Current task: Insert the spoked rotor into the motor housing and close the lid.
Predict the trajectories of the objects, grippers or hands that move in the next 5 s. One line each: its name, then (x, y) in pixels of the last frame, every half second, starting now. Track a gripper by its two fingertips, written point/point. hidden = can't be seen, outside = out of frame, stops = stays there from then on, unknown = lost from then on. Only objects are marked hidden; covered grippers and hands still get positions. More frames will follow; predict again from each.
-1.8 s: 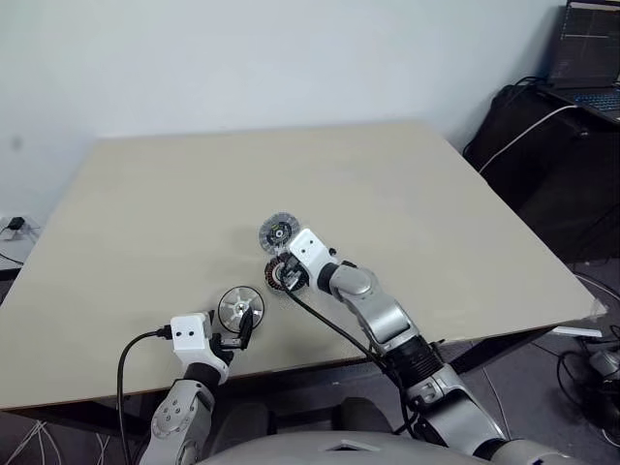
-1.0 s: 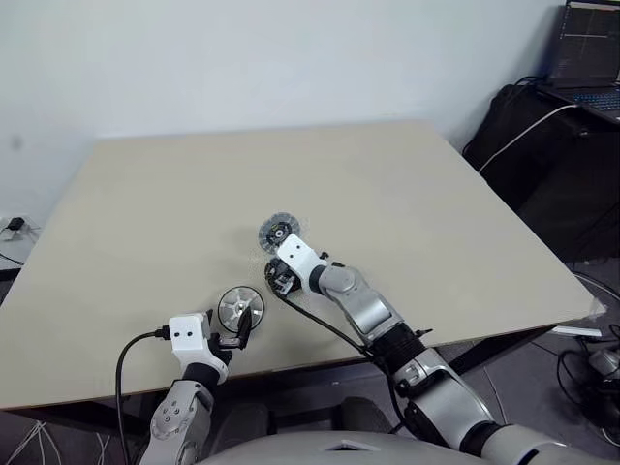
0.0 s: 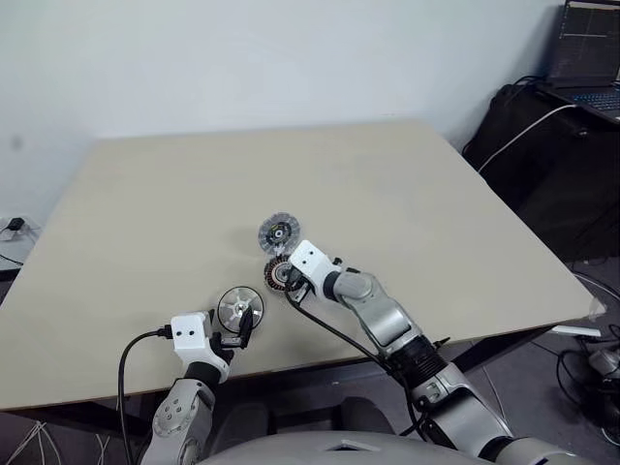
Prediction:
left gripper: (213, 310)/(251, 307) (212, 311)/(250, 308) (211, 311)/(249, 308) (211, 311)/(249, 308) (211, 311)/(248, 308) (211, 312)/(249, 310) (213, 312)/(250, 309) (206, 311)/(243, 306) (217, 309)/(247, 300) (233, 313)/(246, 306) (236, 308)/(242, 303)
right gripper: (287, 274)/(291, 270) (283, 273)/(287, 269) (282, 273)/(287, 269) (279, 269)/(284, 265) (283, 271)/(287, 268) (288, 275)/(292, 271) (289, 274)/(292, 270) (294, 277)/(296, 274) (306, 283)/(309, 280) stops

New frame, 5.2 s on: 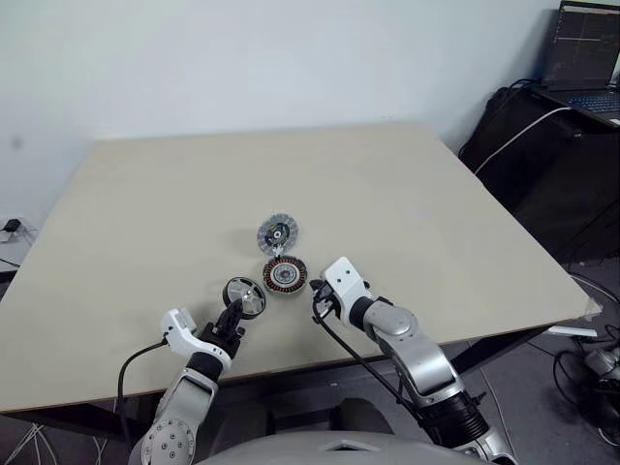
spoked rotor: (244, 297) (262, 253) (284, 260) (290, 269) (290, 270) stops
left gripper: (234, 304)/(240, 299) (251, 261)/(257, 256) (272, 267)/(277, 262) (279, 272)/(285, 268) (278, 269)/(284, 266) (274, 264)/(282, 264) (238, 278)/(257, 281) (253, 299)/(257, 298) (258, 303)/(262, 302) stops
right gripper: (310, 285)/(313, 281) (309, 285)/(312, 281) (313, 284)/(316, 280) (316, 283)/(319, 279) (316, 283)/(319, 279) (316, 283)/(319, 279) (298, 260)/(301, 256) (287, 270)/(291, 266) (287, 270)/(290, 266) (287, 278)/(291, 271) (287, 284)/(290, 266)

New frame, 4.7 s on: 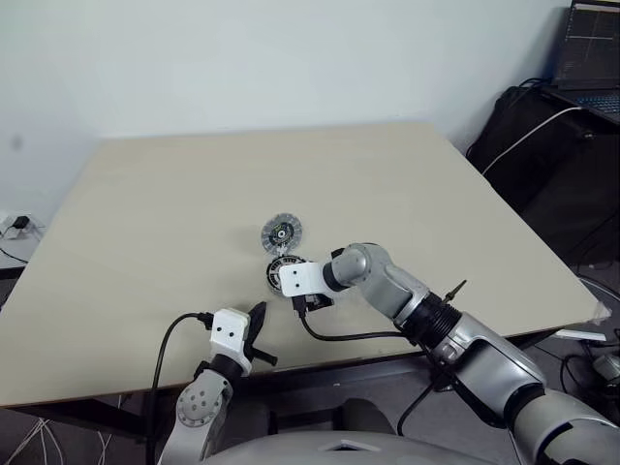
spoked rotor: (288, 274) (286, 273) (298, 277) (320, 281) (325, 284) (320, 290) (315, 295) (313, 296) (317, 296) stops
motor housing with copper coils: (288, 276) (286, 275) (298, 280) (319, 286) (323, 289) (319, 295) (315, 300) (312, 300) (316, 300) stops
round grey motor lid: (282, 233) (276, 236) (296, 240) (337, 249) (353, 257) (345, 261) (338, 265) (338, 264) (343, 264) stops
left gripper: (262, 302)/(265, 301) (262, 305)/(265, 304) (261, 307)/(265, 307) (264, 310)/(268, 309) (267, 311)/(271, 310) (267, 310)/(271, 310) (266, 310)/(270, 310) (264, 311)/(268, 311) (265, 303)/(269, 303) (271, 292)/(275, 292) (271, 294)/(275, 294)
right gripper: (288, 280)/(292, 271) (286, 287)/(290, 263) (298, 295)/(302, 265) (312, 299)/(327, 270) (310, 300)/(331, 272) (302, 305)/(321, 275) (294, 309)/(311, 278) (302, 299)/(311, 287) (322, 304)/(321, 293) (329, 313)/(321, 291) (320, 320)/(320, 288)

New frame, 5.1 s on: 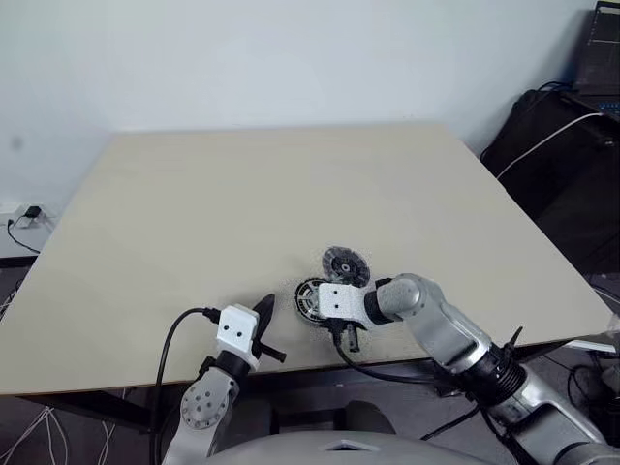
spoked rotor: (317, 298) (336, 293) (321, 293) (311, 293) (309, 293) (307, 294) (305, 294) (304, 294) (304, 294) (303, 294) hidden
motor housing with copper coils: (317, 302) (334, 297) (319, 297) (310, 297) (309, 297) (307, 297) stops
round grey motor lid: (346, 267) (380, 285) (365, 281) (353, 278) (348, 280) (344, 282) (341, 281) (338, 280) (320, 283) (307, 288) (306, 290)
right gripper: (318, 321)/(320, 288) (321, 309)/(340, 282) (306, 308)/(327, 281) (305, 290)/(329, 265) (322, 249)/(353, 230) (340, 208)/(378, 195) (362, 274)/(398, 252) (351, 305)/(379, 281) (329, 294)/(347, 279) (314, 291)/(327, 276) (307, 298)/(323, 274)

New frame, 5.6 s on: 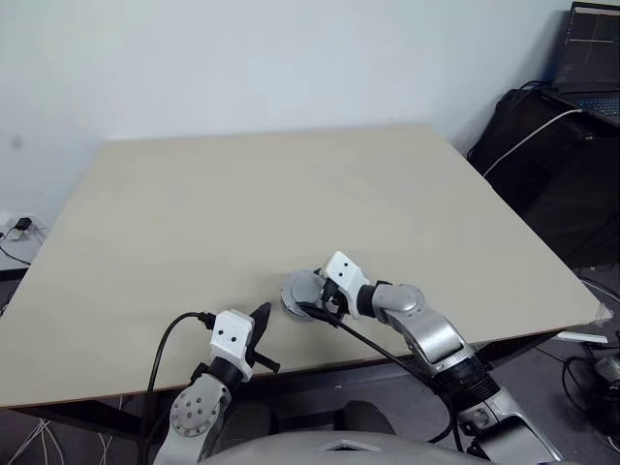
left gripper: (266, 303)/(270, 303) (266, 304)/(270, 304) (265, 305)/(269, 305) (266, 306)/(269, 306) (264, 309)/(268, 309) (265, 309)/(269, 309) (266, 302)/(270, 302) (270, 273)/(273, 275) (291, 266)/(292, 269) (305, 281)/(306, 284) (307, 283)/(307, 286)
right gripper: (298, 305)/(318, 272) (297, 305)/(316, 275) (295, 304)/(315, 277) (294, 304)/(315, 277) (293, 303)/(315, 276) (293, 303)/(315, 276) (294, 303)/(315, 276) (294, 303)/(314, 276) (294, 303)/(314, 277) (298, 307)/(318, 279) (313, 322)/(335, 292)

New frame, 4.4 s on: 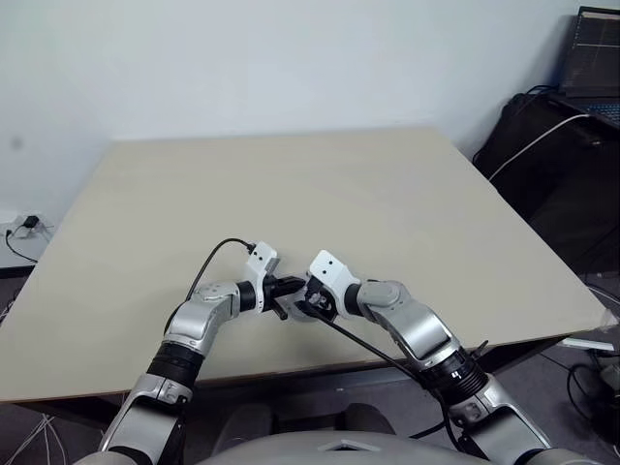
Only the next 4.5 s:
motor housing with copper coils: (307, 299) (309, 299) (310, 299) (310, 299) (308, 300) (303, 300) (300, 301) (295, 301) stops
round grey motor lid: (307, 295) (309, 295) (310, 294) (310, 294) (308, 295) (303, 296) (300, 296) (295, 296) stops
right gripper: (294, 304)/(315, 277) (310, 319)/(331, 289) (325, 333)/(348, 301) (312, 298)/(338, 291) (311, 290)/(334, 298) (309, 289)/(328, 306) (305, 289)/(322, 307) (300, 288)/(317, 309) stops

